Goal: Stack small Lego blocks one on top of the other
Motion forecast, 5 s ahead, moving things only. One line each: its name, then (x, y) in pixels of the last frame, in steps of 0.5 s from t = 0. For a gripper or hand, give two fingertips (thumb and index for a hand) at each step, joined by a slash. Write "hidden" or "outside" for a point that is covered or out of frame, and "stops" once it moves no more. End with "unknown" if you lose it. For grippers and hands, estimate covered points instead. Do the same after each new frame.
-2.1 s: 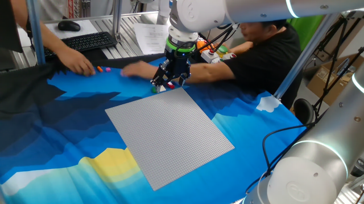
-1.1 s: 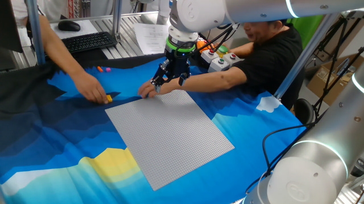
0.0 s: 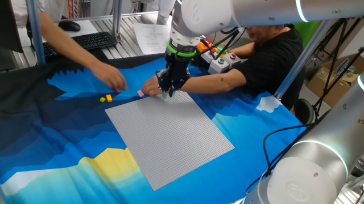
hand on the left: (118, 89)/(126, 89) (108, 71)/(114, 72) (93, 48)/(98, 50) (83, 39)/(89, 40) (123, 77)/(126, 84) (109, 68)/(115, 72) (78, 27)/(87, 23) outside outside outside outside
hand on the right: (146, 90)/(143, 92) (160, 91)/(157, 93) (181, 79)/(178, 81) (211, 35)/(207, 33) (224, 45)/(221, 43) stops
gripper: (163, 96)/(170, 95) (166, 95)/(166, 95) (166, 96)/(166, 96) (165, 96)/(165, 96) (164, 96)/(164, 96) (164, 96)/(164, 96) (163, 95)/(163, 95) (157, 83)/(157, 83) (157, 72)/(157, 72) (162, 73)/(162, 73) (159, 74)/(159, 74)

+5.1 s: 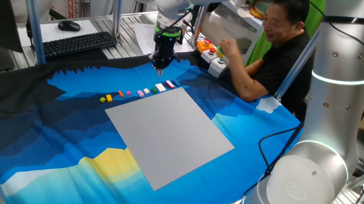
long blue Lego brick: (176, 83) (173, 87) (170, 93) (167, 98) (164, 101) stops
hand on the right: (223, 46)/(220, 44) (206, 62)/(202, 61) (184, 81)/(180, 83) (184, 82)/(181, 84) (216, 54)/(214, 54) (220, 50)/(218, 51) stops
gripper: (158, 74)/(158, 74) (158, 74)/(158, 74) (158, 74)/(158, 74) (158, 74)/(158, 74) (156, 75)/(160, 74) (155, 79)/(164, 78) (157, 88)/(165, 86) (160, 92)/(168, 89) (161, 95)/(168, 92) stops

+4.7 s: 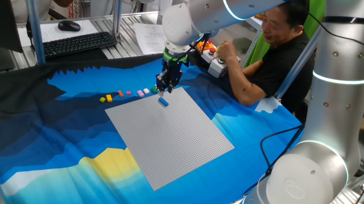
long blue Lego brick: (163, 101) (163, 101) (163, 101) (161, 103) (158, 105) (156, 107) stops
hand on the right: (220, 50)/(217, 51) (220, 50)/(217, 51) (220, 50)/(217, 51) (202, 70)/(198, 71) (184, 89)/(179, 91) (166, 109)/(159, 112) (194, 83)/(189, 87) (205, 57)/(201, 59) (203, 56)/(199, 58) stops
gripper: (161, 95)/(168, 92) (161, 95)/(169, 92) (161, 95)/(168, 92) (160, 98)/(167, 95) (159, 101)/(166, 98) (159, 101)/(166, 98) (157, 102)/(164, 99) (153, 106)/(161, 104) (153, 107)/(160, 104) (154, 106)/(159, 105) (154, 105)/(156, 105)

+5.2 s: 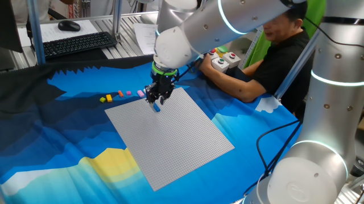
hand on the right: (202, 57)/(199, 60) (202, 52)/(198, 50) (202, 53)/(198, 53) (202, 54)/(198, 56) stops

